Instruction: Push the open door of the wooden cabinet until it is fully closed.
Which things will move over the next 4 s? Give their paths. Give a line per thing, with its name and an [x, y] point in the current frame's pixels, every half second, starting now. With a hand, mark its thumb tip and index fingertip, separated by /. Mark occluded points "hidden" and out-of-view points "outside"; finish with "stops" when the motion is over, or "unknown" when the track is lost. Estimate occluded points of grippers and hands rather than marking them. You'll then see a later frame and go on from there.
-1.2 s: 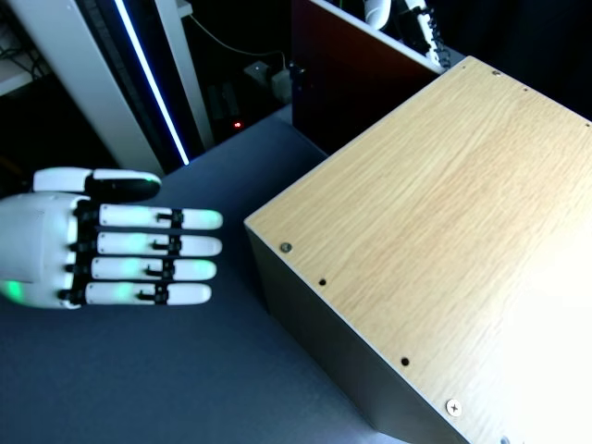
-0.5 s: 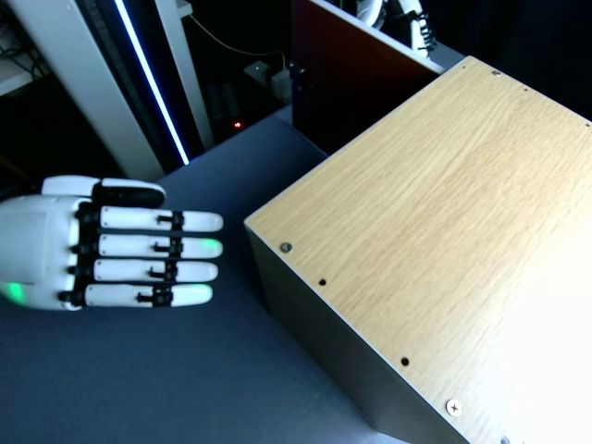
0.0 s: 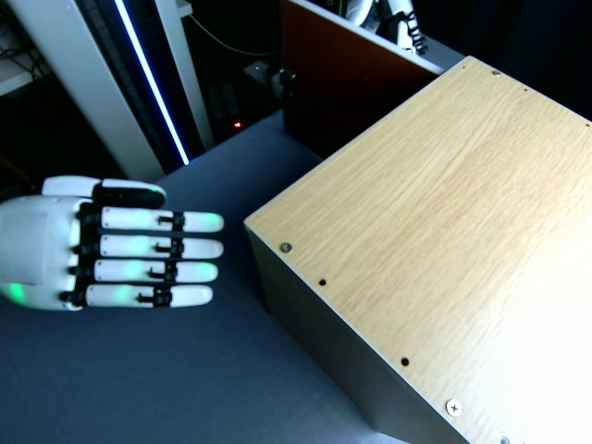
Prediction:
red-brown cabinet door: [354, 101] [339, 115] [329, 130] [326, 147] [326, 166] [335, 188] [343, 203] stops
left robot hand: [166, 195]/[223, 222] [166, 195]/[223, 222] [166, 196]/[223, 223] [166, 199]/[223, 224] [166, 203]/[223, 226] [168, 209]/[225, 227] [168, 205]/[226, 229] stops
right robot hand: [351, 29]/[408, 63] [333, 39]/[380, 78] [317, 57]/[358, 97] [305, 78]/[341, 113] [295, 101]/[323, 130] [295, 116]/[320, 147] [301, 128]/[330, 163] [318, 82]/[354, 126] [335, 36]/[378, 89]

